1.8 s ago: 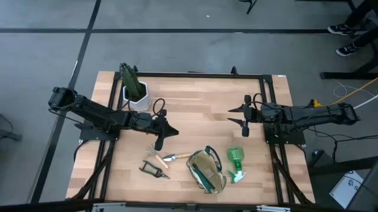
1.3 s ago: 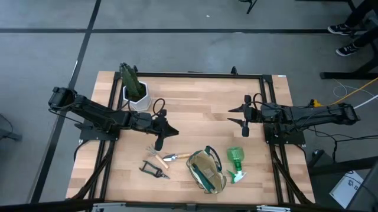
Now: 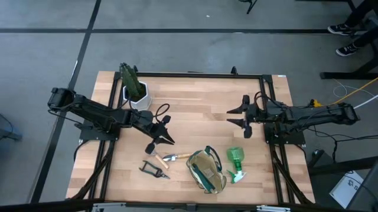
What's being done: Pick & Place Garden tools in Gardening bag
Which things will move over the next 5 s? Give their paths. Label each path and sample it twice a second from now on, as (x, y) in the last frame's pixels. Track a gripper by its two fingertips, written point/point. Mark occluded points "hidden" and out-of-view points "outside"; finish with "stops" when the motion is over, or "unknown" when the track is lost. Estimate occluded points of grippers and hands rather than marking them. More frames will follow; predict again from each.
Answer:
beige and green gardening bag: (206, 170) (206, 170) (206, 170) (206, 170) (206, 171) (205, 170) (205, 170) (205, 169) (206, 168) (207, 158) (208, 136)
robot's right gripper: (227, 120)/(226, 113) (221, 140)/(218, 133) (213, 152)/(211, 145) (213, 159)/(212, 153) (211, 162)/(210, 156) (208, 159)/(208, 154) (208, 157)/(209, 151) (208, 160)/(208, 154) (209, 155)/(209, 154) (210, 148)/(210, 147) (213, 123)/(213, 122)

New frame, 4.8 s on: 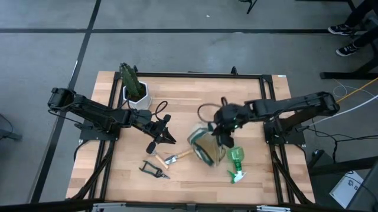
beige and green gardening bag: (207, 144) (209, 123) (213, 122) (216, 120) (217, 118) (218, 121) (217, 121) (217, 120) (218, 119) (219, 120) (223, 121)
robot's right gripper: (212, 135)/(212, 134) (215, 114)/(215, 114) (218, 109)/(218, 108) (220, 109)/(220, 108) (221, 107)/(221, 107) (222, 110)/(222, 110) stops

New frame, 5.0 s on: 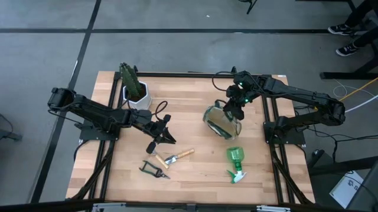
beige and green gardening bag: (223, 121) (225, 115) (227, 110) stops
robot's right gripper: (223, 111)/(223, 109) (226, 109)/(226, 106) (232, 121)/(232, 118) (230, 142)/(230, 138) (230, 166)/(230, 161) (228, 181)/(228, 177) (226, 178)/(227, 174) (227, 175)/(228, 171) stops

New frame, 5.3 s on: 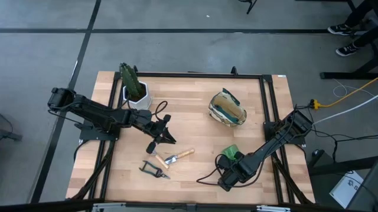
green spray bottle: (234, 161) (234, 160) (233, 163) (234, 163) (234, 163) (233, 163) (233, 163) (232, 164) (225, 162) (215, 154) (211, 146)
robot's right gripper: (227, 173)/(229, 170) (228, 173)/(230, 171) (226, 175)/(227, 172) (227, 177)/(232, 171) (226, 175)/(232, 169) (227, 176)/(231, 171) (228, 175)/(230, 172) (225, 174)/(226, 173) (216, 171)/(217, 170) (206, 164)/(207, 163) (200, 154)/(201, 153)

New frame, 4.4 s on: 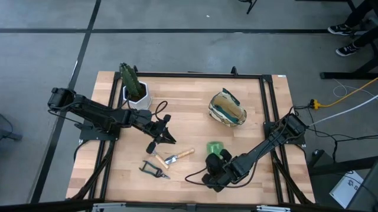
green spray bottle: (216, 156) (212, 148) (209, 141) (210, 134) (213, 125) (217, 110) (222, 97) (228, 92) (235, 87) (239, 87) (238, 92)
robot's right gripper: (207, 166)/(208, 165) (201, 156)/(202, 154) (197, 147)/(198, 145) (197, 143)/(198, 142) (203, 137)/(204, 135) (204, 121)/(205, 119) (215, 107)/(216, 105) (227, 102)/(228, 100) (229, 98)/(230, 96) (229, 100)/(230, 99) (230, 105)/(231, 104)

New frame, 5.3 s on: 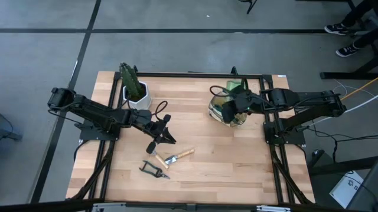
green spray bottle: (236, 92) (232, 93) (232, 96) (233, 97) (229, 101) (228, 103) (227, 103) (227, 106) stops
robot's right gripper: (222, 106)/(223, 105) (222, 109)/(222, 107) (229, 115)/(229, 114) (230, 116)/(231, 114) (228, 120)/(228, 118) (231, 126)/(231, 124) (231, 125)/(231, 124) (230, 122)/(231, 121) (230, 121)/(230, 119) (230, 118)/(231, 116) (231, 118)/(232, 116)

